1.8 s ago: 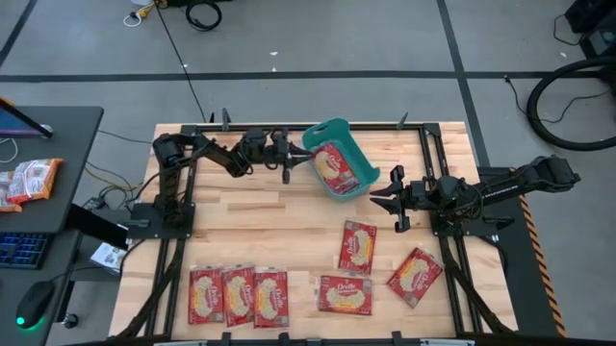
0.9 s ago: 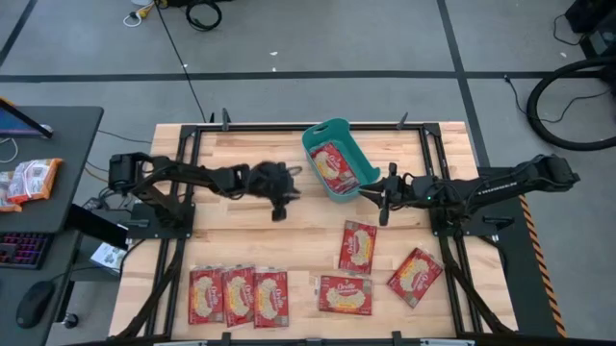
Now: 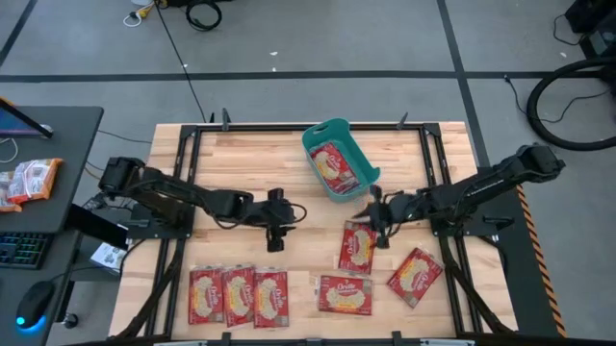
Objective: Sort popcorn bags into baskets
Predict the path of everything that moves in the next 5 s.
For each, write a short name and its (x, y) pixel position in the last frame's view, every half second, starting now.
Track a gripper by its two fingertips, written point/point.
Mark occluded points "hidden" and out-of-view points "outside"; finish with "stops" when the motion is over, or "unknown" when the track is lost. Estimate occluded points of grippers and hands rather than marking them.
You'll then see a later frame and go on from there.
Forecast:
red popcorn bag: (271, 298) (271, 298) (273, 296) (284, 269) (287, 256) (289, 251) (290, 250) (292, 247) (295, 240) (304, 217) (320, 190)
robot's left gripper: (296, 220)/(296, 229) (278, 258)/(276, 266) (263, 295)/(262, 303) (275, 266)/(276, 272) (284, 259)/(283, 266) (278, 252)/(271, 263) (281, 250)/(276, 258) (280, 254)/(279, 254) (285, 243)/(285, 244) (292, 216)/(292, 216) (309, 193)/(309, 193)
robot's right gripper: (352, 225)/(352, 220) (345, 243)/(344, 239) (340, 241)/(339, 236) (337, 241)/(336, 236) (334, 240)/(334, 235) (333, 240)/(332, 235) (332, 240)/(332, 235) (333, 243)/(332, 238) (335, 242)/(335, 237) (342, 231)/(343, 226) (346, 231)/(347, 226)

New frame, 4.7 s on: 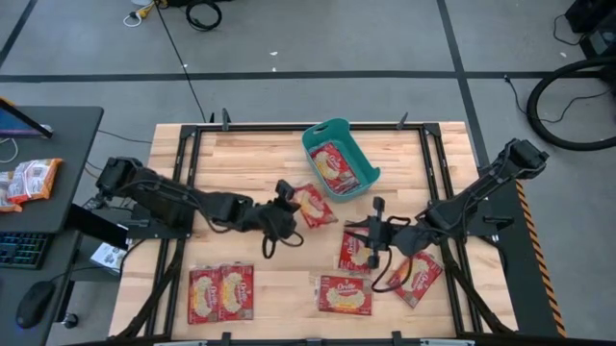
red popcorn bag: (311, 206) (326, 180) (333, 168) stops
red popcorn bag: (206, 295) (206, 295) (206, 295) (206, 295) (206, 295) (206, 295) (206, 295) (206, 295) (215, 284) (246, 244) (247, 243)
red popcorn bag: (236, 292) (236, 292) (236, 292) (236, 292) (236, 292) (236, 292) (236, 292) (236, 292) (247, 287) (279, 266) (280, 265)
robot's left gripper: (300, 205)/(300, 205) (313, 180)/(313, 180) (321, 166)/(321, 166) (323, 164)/(321, 168) (314, 182)/(312, 189) (281, 237)/(280, 245) (253, 278)/(254, 285) (218, 300)/(222, 305) (219, 293)/(223, 299) (254, 254)/(256, 261) (244, 249)/(247, 257)
robot's right gripper: (345, 232)/(345, 227) (346, 230)/(347, 225) (345, 230)/(346, 225) (345, 229)/(346, 224) (345, 229)/(346, 224) (341, 234)/(340, 229) (336, 221)/(336, 216) (332, 216)/(332, 211) (330, 217)/(330, 212) stops

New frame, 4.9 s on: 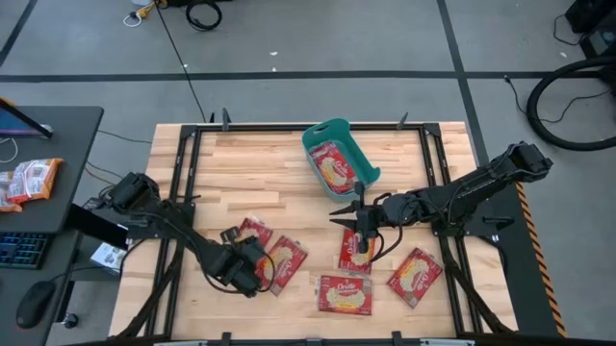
red popcorn bag: (246, 244) (252, 240) (268, 228) (275, 222) (276, 221) (281, 217) (297, 220) (309, 219) (312, 214) (319, 184) (330, 155)
robot's left gripper: (249, 251)/(252, 258) (235, 259)/(235, 267) (260, 235)/(259, 242) (263, 234)/(261, 240) (264, 235)/(264, 236) (274, 215)/(274, 215) (287, 210)/(287, 210) (295, 205)/(295, 205) (302, 205)/(302, 205) (291, 196)/(291, 202) (284, 209)/(284, 214)
robot's right gripper: (330, 220)/(330, 215) (330, 221)/(330, 216) (332, 227)/(331, 221) (333, 230)/(332, 225) (333, 230)/(332, 225) (334, 232)/(334, 227) (322, 229)/(322, 218) (309, 230)/(311, 214) (309, 220)/(310, 212) (318, 193)/(318, 191) (334, 157)/(335, 155)

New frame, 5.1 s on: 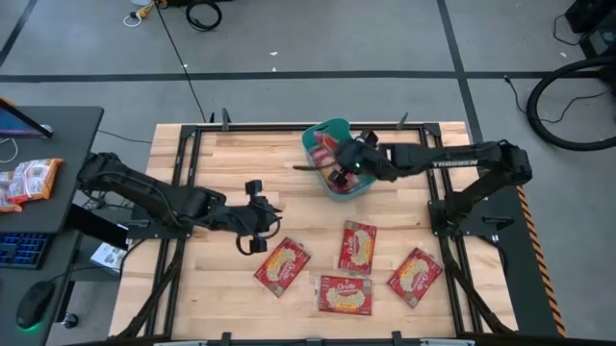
red popcorn bag: (332, 150) (335, 161) (336, 167) stops
red popcorn bag: (283, 266) (283, 266) (283, 266) (283, 266) (288, 259) (296, 248) (304, 236) (305, 232) (305, 232) (306, 229) (311, 214)
robot's left gripper: (282, 211)/(283, 216) (280, 218)/(280, 224) (280, 219)/(280, 224) (281, 230)/(281, 235) (283, 254)/(282, 258) (278, 267)/(277, 271) (300, 236)/(299, 240) (299, 236)/(298, 240) (293, 237)/(292, 241) stops
robot's right gripper: (335, 154)/(336, 152) (336, 157)/(337, 156) (324, 171)/(329, 165) (321, 170)/(327, 159) (316, 208)/(318, 194) (322, 234)/(321, 219) (328, 246)/(325, 232) (325, 252)/(321, 239) (315, 253)/(311, 241) (314, 243)/(311, 234) (314, 241)/(313, 240)

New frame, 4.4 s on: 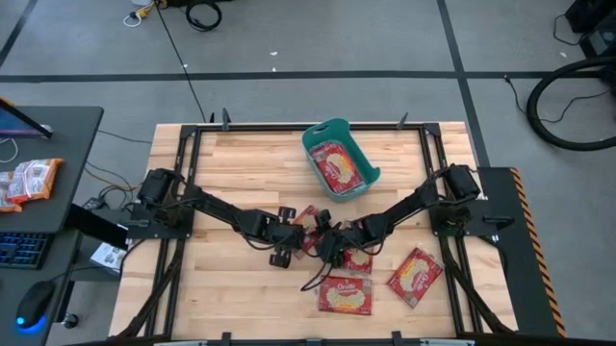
red popcorn bag: (305, 232) (310, 217) (315, 202) (322, 180) (331, 161) (333, 166) (336, 167) stops
robot's left gripper: (292, 237)/(292, 241) (291, 237)/(290, 242) (284, 234)/(283, 239) (284, 234)/(284, 239) (285, 231)/(284, 236) (285, 230)/(285, 235) (285, 230)/(285, 235) (285, 232)/(284, 237) (288, 232)/(288, 237) (305, 236)/(305, 241) (307, 240)/(307, 244)
robot's right gripper: (315, 245)/(310, 234) (314, 241)/(314, 240) (319, 236)/(319, 236) (328, 191)/(328, 191) (332, 170)/(332, 170) (328, 176)/(330, 173) (325, 178)/(329, 170) (331, 233)/(330, 224) (367, 250)/(366, 241) (382, 243)/(379, 235) (375, 248)/(372, 241)

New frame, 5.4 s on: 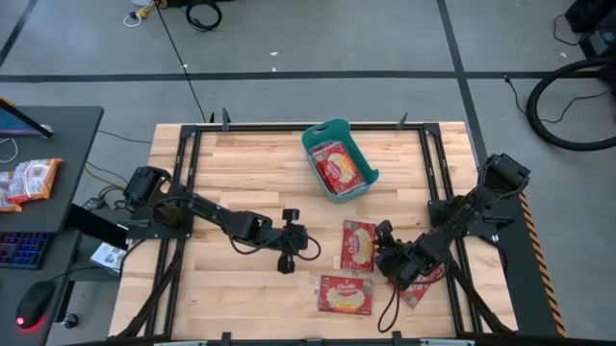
red popcorn bag: (358, 246) (358, 246) (347, 244) (347, 244) (347, 244) (345, 246) (344, 248) (343, 240) (338, 217) (333, 185) (334, 163)
robot's left gripper: (307, 239)/(307, 244) (307, 239)/(307, 243) (308, 239)/(308, 243) (319, 242)/(319, 246) (328, 238)/(328, 243) (329, 240)/(329, 244) (330, 241)/(330, 245) (324, 241)/(324, 245) (311, 233)/(311, 238) (300, 231)/(300, 236) (294, 230)/(294, 235)
robot's right gripper: (376, 249)/(373, 242) (378, 249)/(375, 242) (362, 252)/(359, 245) (362, 252)/(359, 245) (367, 253)/(363, 246) (359, 254)/(355, 248) (351, 259)/(347, 253) (347, 254)/(347, 254) (344, 234)/(344, 234) (334, 195)/(335, 195) (336, 166)/(336, 165)

